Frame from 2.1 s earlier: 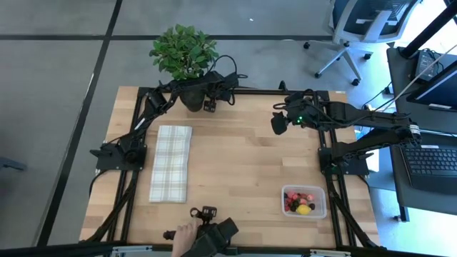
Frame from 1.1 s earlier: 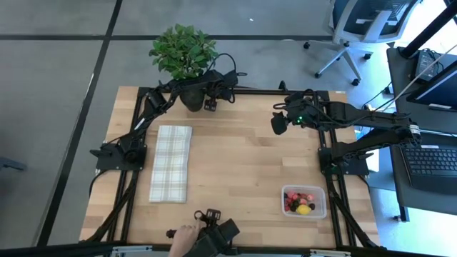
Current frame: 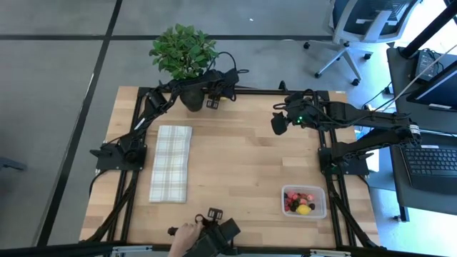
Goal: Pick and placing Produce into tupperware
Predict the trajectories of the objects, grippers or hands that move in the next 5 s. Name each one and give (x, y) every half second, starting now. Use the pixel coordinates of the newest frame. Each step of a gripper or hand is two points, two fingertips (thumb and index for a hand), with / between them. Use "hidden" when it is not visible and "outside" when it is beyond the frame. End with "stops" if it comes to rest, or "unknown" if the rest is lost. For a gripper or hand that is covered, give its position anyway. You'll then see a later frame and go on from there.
robot's left gripper: (217, 96)/(216, 100) (217, 96)/(216, 98) (216, 95)/(216, 98) (216, 94)/(215, 100) (217, 93)/(214, 102) (218, 94)/(216, 102) (218, 93)/(216, 102) (218, 93)/(216, 101) (221, 93)/(219, 102) (226, 96)/(224, 104) (225, 97)/(223, 105)

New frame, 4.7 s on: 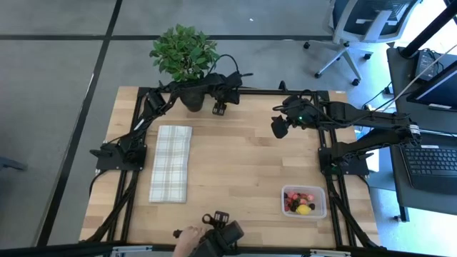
robot's left gripper: (225, 98)/(223, 106) (225, 97)/(223, 105) (225, 97)/(223, 105) (226, 97)/(225, 105) (228, 98)/(226, 105) (244, 97)/(242, 105) (250, 102)/(247, 112) stops
robot's right gripper: (272, 118)/(281, 111) (272, 118)/(281, 111) (272, 118)/(281, 111) (272, 118)/(281, 111) (272, 118)/(281, 111) (271, 118)/(280, 113) (255, 114)/(260, 110) (254, 114)/(260, 109) (253, 117)/(261, 107) (247, 113)/(258, 106) (242, 108)/(254, 102)

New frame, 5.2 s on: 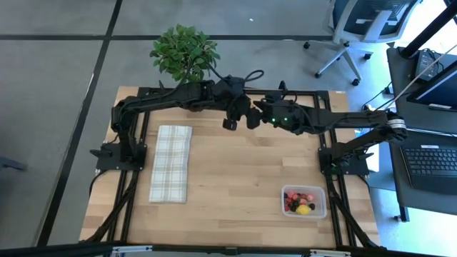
yellow lemon: (248, 106) (248, 105) (249, 106) (257, 124) (285, 169) hidden hidden (299, 200) stops
robot's left gripper: (249, 100)/(247, 111) (249, 100)/(247, 110) (248, 100)/(246, 111) (236, 102)/(233, 113) (223, 128)/(221, 137) (241, 146)/(237, 155) (242, 158)/(237, 168) (223, 137)/(219, 148) (192, 112)/(193, 124) (179, 100)/(184, 111) (175, 103)/(180, 111)
robot's right gripper: (241, 107)/(253, 102) (242, 104)/(250, 101) (242, 105)/(249, 101) (247, 127)/(254, 122) (280, 175)/(289, 172) (300, 200)/(312, 199) (295, 202)/(307, 201) (280, 197)/(291, 192) (271, 142)/(277, 131) (285, 121)/(288, 109) (302, 120)/(305, 109)

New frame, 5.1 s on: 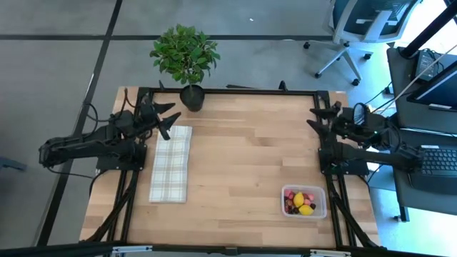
passer-by's hand: outside outside outside outside outside outside outside outside (16, 74)/(27, 86) (1, 128)/(4, 136) outside
robot's left gripper: (175, 104)/(181, 112) (175, 108)/(180, 115) (176, 113)/(181, 120) (177, 115)/(182, 122) stops
robot's right gripper: (305, 120)/(309, 109) (300, 125)/(303, 115) (292, 129)/(294, 119) (290, 129)/(293, 120) (287, 133)/(290, 124) stops

